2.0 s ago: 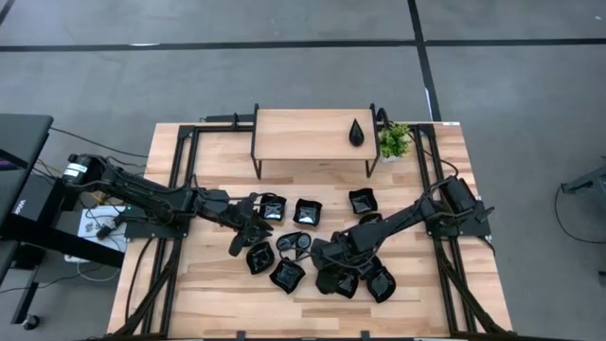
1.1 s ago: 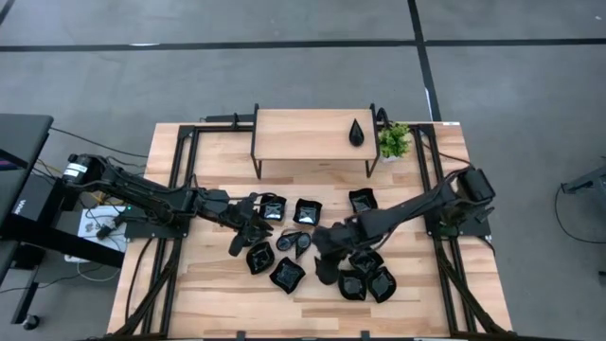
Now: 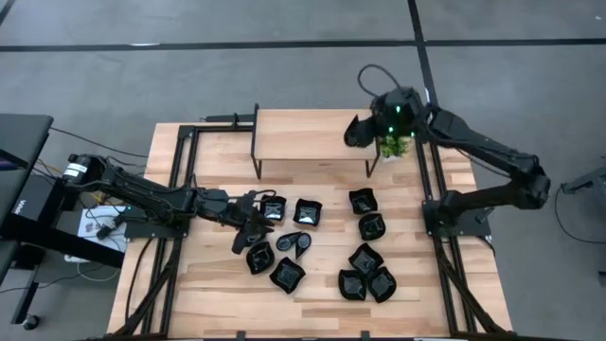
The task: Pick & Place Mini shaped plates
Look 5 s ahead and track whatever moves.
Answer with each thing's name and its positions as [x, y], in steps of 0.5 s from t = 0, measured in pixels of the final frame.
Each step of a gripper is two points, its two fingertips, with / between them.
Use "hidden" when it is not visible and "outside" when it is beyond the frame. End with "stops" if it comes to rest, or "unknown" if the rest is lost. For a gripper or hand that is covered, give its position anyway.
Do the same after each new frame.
robot's left gripper: [275, 226]/[274, 231] [276, 218]/[276, 223] [276, 217]/[276, 221] [276, 217]/[276, 221] [276, 218]/[276, 222] [275, 221]/[275, 225] [261, 218]/[261, 223] [259, 226]/[258, 230] stops
robot's right gripper: [356, 123]/[356, 123] [363, 119]/[363, 119] [360, 124]/[360, 124] [357, 126]/[359, 124] [359, 112]/[362, 109] [342, 160]/[343, 155] [315, 224]/[315, 219] [308, 252]/[307, 246] [306, 259]/[305, 253] [304, 253]/[303, 247] [308, 254]/[306, 249]

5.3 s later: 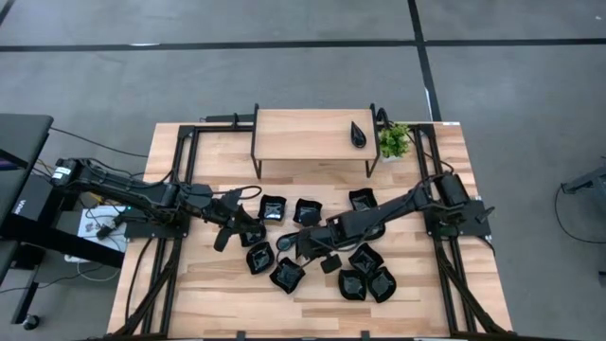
black teardrop dish: [303, 244] [302, 245] [301, 245] [301, 245] [300, 245] [299, 245] [303, 238] [310, 226] [328, 190] [345, 155] [357, 135]
robot's right gripper: [309, 249]/[307, 244] [310, 252]/[307, 248] [310, 251]/[307, 247] [308, 249]/[307, 246] [309, 251]/[307, 248] [309, 249]/[309, 248] [310, 247]/[309, 247] [310, 229]/[310, 228] [318, 163]/[318, 163] [346, 131]/[346, 131] [349, 139]/[349, 139]

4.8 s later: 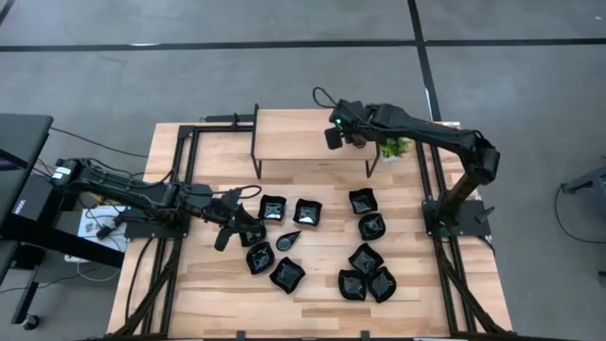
robot's left gripper: [259, 225]/[258, 229] [259, 225]/[258, 229] [259, 225]/[258, 229] [259, 225]/[258, 229] [259, 225]/[258, 229] [259, 225]/[258, 229] [260, 224]/[259, 228] [262, 217]/[262, 221] [270, 220]/[270, 225] [273, 226]/[272, 230] [271, 229]/[270, 233]
robot's right gripper: [348, 133]/[348, 133] [350, 140]/[350, 140] [352, 140]/[355, 139] [341, 135]/[344, 133] [304, 191]/[304, 187] [299, 221]/[298, 216] [295, 221]/[295, 216] [311, 221]/[310, 216] [307, 221]/[306, 217] [302, 237]/[300, 234] [297, 244]/[295, 241]

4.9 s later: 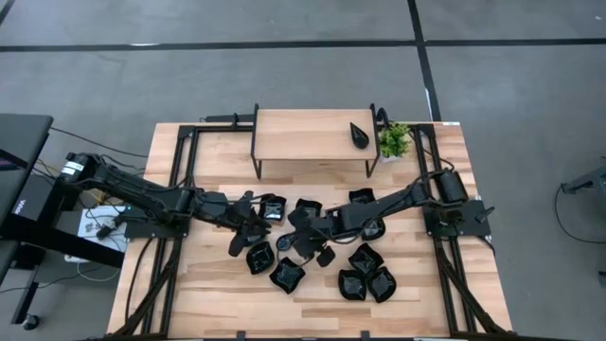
robot's left gripper: [271, 228]/[270, 233] [270, 230]/[269, 234] [270, 230]/[269, 235] [270, 230]/[269, 235] [269, 232]/[268, 236] [266, 230]/[265, 235] [253, 226]/[252, 230] stops
robot's right gripper: [297, 245]/[295, 241] [295, 249]/[292, 246] [292, 251]/[290, 248] [292, 251]/[290, 248] [294, 243]/[292, 240] [301, 223]/[301, 219] [298, 236]/[301, 234] [297, 246]/[300, 245] [301, 245]/[305, 243] [294, 243]/[304, 241] [296, 246]/[303, 244]

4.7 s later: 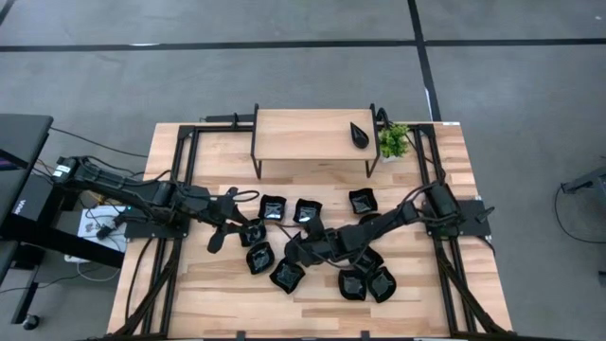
black teardrop dish: [293, 246] [293, 247] [293, 248] [295, 244] [324, 192] [361, 132] stops
robot's left gripper: [253, 226]/[252, 231] [253, 226]/[252, 231] [253, 226]/[252, 231] [253, 226]/[252, 231] [255, 224]/[254, 228] [258, 209]/[258, 214] [263, 207]/[264, 212] stops
robot's right gripper: [293, 246]/[302, 243] [297, 247]/[302, 245] [300, 247]/[300, 247] [305, 237]/[305, 237] [331, 177]/[331, 177] [366, 124]/[366, 124] [362, 126]/[362, 126] [361, 127]/[361, 127] [363, 125]/[363, 125] [361, 128]/[363, 125] [360, 119]/[363, 117]

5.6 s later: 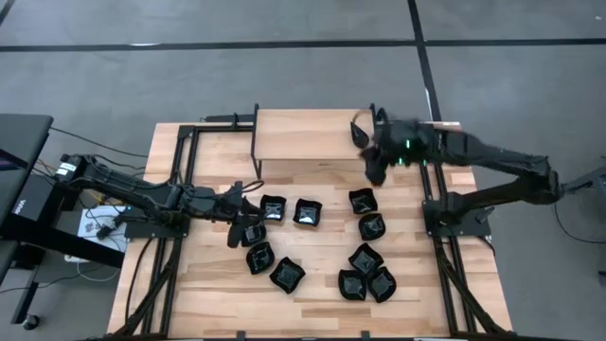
black square plate: [363, 201] [363, 201] [363, 201] [363, 201] [363, 201] [363, 201] [362, 201] [359, 202] [345, 194] [333, 170] [331, 145]
robot's right gripper: [358, 156]/[359, 153] [367, 204]/[369, 201] [368, 210]/[371, 208] [374, 197]/[379, 195] [369, 201]/[375, 198] [368, 203]/[373, 200] [369, 203]/[372, 201] [369, 201]/[369, 201] [356, 193]/[356, 193] [342, 172]/[342, 172] [343, 131]/[343, 131]

